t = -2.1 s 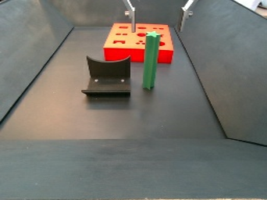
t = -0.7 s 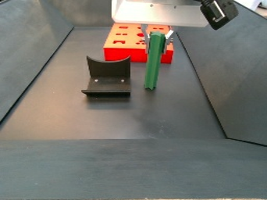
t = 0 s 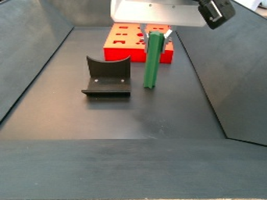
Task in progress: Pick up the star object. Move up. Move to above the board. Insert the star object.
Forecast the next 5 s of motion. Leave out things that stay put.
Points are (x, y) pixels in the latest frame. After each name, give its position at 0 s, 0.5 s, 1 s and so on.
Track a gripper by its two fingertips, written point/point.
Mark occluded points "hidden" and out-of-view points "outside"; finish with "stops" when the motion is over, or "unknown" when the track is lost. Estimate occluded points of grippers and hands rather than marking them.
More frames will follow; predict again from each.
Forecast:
green star-shaped peg: (153, 60) (154, 48) (155, 31) (155, 15) (154, 2) (147, 0) hidden hidden hidden (155, 8) (156, 10)
gripper: (147, 51)/(161, 51) (148, 38)/(163, 39) (147, 16)/(164, 18) outside outside outside outside outside outside outside outside

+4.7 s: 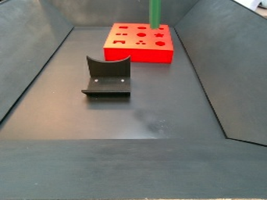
green star-shaped peg: (155, 8) (156, 11) (157, 14) (159, 14) (160, 15) (161, 15) (161, 16) (161, 16) (162, 17) (163, 18) (162, 20)
gripper: outside outside (153, 2)/(163, 1) (154, 3)/(164, 2) (154, 2)/(164, 1) (157, 3)/(168, 2) (157, 3)/(167, 2) (157, 7)/(167, 6) (157, 10)/(167, 10) (158, 13)/(168, 13) (158, 16)/(167, 16)

